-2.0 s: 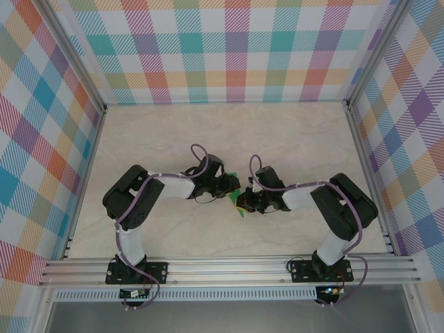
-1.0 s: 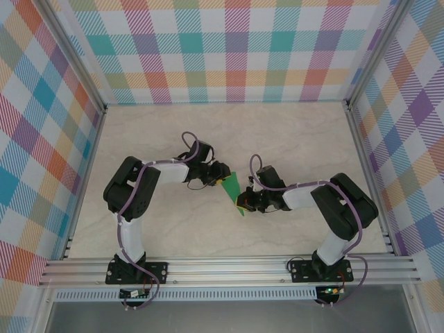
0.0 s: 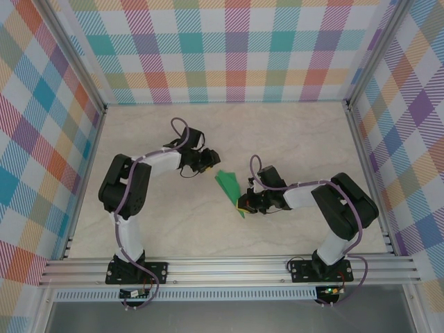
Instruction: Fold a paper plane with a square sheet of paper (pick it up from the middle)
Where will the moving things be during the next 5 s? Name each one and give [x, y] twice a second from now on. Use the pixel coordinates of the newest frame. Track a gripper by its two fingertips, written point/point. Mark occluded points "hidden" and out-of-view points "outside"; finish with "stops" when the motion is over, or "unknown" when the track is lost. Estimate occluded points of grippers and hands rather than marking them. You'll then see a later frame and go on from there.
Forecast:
robot's left gripper: [212, 165]/[218, 162] [230, 181]/[236, 178] [227, 185]/[232, 183] [213, 173]/[219, 169] [215, 182]/[230, 177] [218, 192]/[233, 188] [219, 192]/[235, 188] [220, 191]/[236, 187] [219, 182]/[235, 177] [223, 184]/[231, 181] [229, 185]/[234, 182]
robot's right gripper: [237, 208]/[237, 208] [236, 209]/[236, 209] [236, 209]/[237, 209] [236, 210]/[236, 210] [245, 200]/[249, 202] [249, 202]/[255, 205] [249, 204]/[255, 207] [245, 203]/[249, 205] [235, 207]/[236, 208] stops

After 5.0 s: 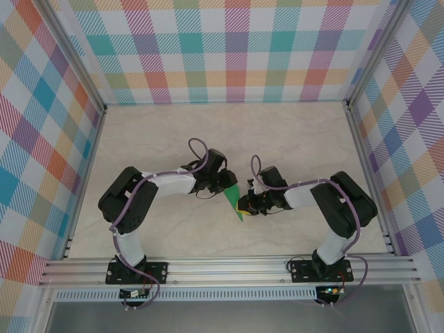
robot's right gripper: [236, 210]/[237, 210] [235, 206]/[238, 208] [245, 192]/[265, 199] [252, 199]/[259, 202] [240, 208]/[240, 208] [238, 209]/[238, 209] [241, 213]/[241, 213] [238, 213]/[238, 213] [241, 217]/[241, 217] [235, 207]/[235, 207] [240, 218]/[240, 218]

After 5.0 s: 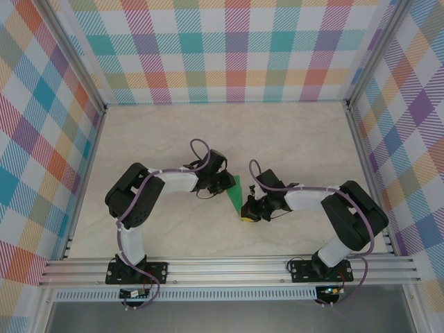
green folded paper: [233, 191] [233, 191] [233, 190] [231, 190] [231, 189] [230, 190] [229, 191] [227, 192] [226, 194] stops
robot's left gripper: [230, 186]/[233, 185] [230, 186]/[233, 184] [230, 186]/[233, 185] [218, 189]/[233, 186] [223, 187]/[239, 184] [225, 190]/[238, 187] [226, 191]/[227, 190] [218, 192]/[218, 192] [219, 191]/[219, 190] [216, 192]/[217, 192] [216, 193]/[216, 192]
robot's right gripper: [240, 218]/[240, 218] [237, 211]/[237, 211] [242, 214]/[242, 214] [254, 199]/[258, 202] [256, 197]/[261, 200] [258, 198]/[263, 201] [253, 199]/[259, 201] [238, 195]/[245, 199] [227, 198]/[235, 202] [223, 201]/[231, 204] [222, 203]/[230, 205]

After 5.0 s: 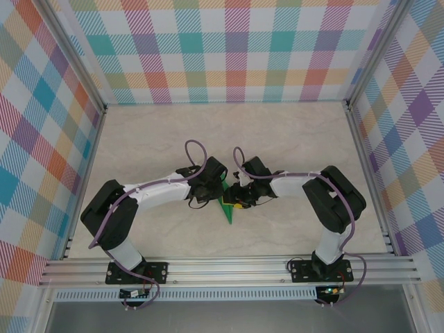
green folded paper: [224, 194] [224, 194] [230, 189] [237, 184] stops
robot's left gripper: [216, 193]/[216, 192] [216, 192]/[216, 192] [214, 192]/[218, 191] [204, 188]/[213, 184] [196, 191]/[205, 187] [196, 191]/[205, 188] [196, 192]/[206, 189] [196, 192]/[205, 189] [183, 187]/[197, 182] [149, 186]/[173, 175] [127, 187]/[151, 175]
robot's right gripper: [222, 203]/[230, 205] [222, 205]/[228, 206] [227, 206]/[228, 206] [240, 193]/[242, 193] [241, 198]/[245, 198] [241, 198]/[245, 198] [241, 198]/[245, 198] [241, 183]/[253, 183] [280, 165]/[309, 167] [305, 173]/[332, 177] [293, 171]/[318, 172]

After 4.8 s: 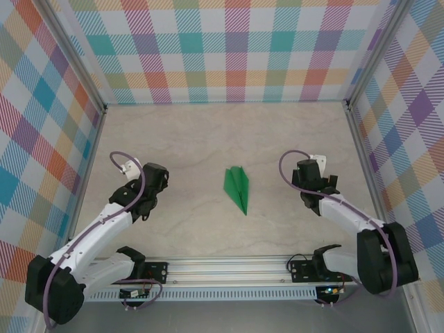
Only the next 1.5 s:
robot's left gripper: [130, 187]/[154, 175] [127, 185]/[152, 174] [125, 178]/[151, 169] [137, 169]/[161, 166]
robot's right gripper: [302, 174]/[328, 178] [295, 162]/[319, 163] [294, 161]/[317, 161] [294, 161]/[316, 161]

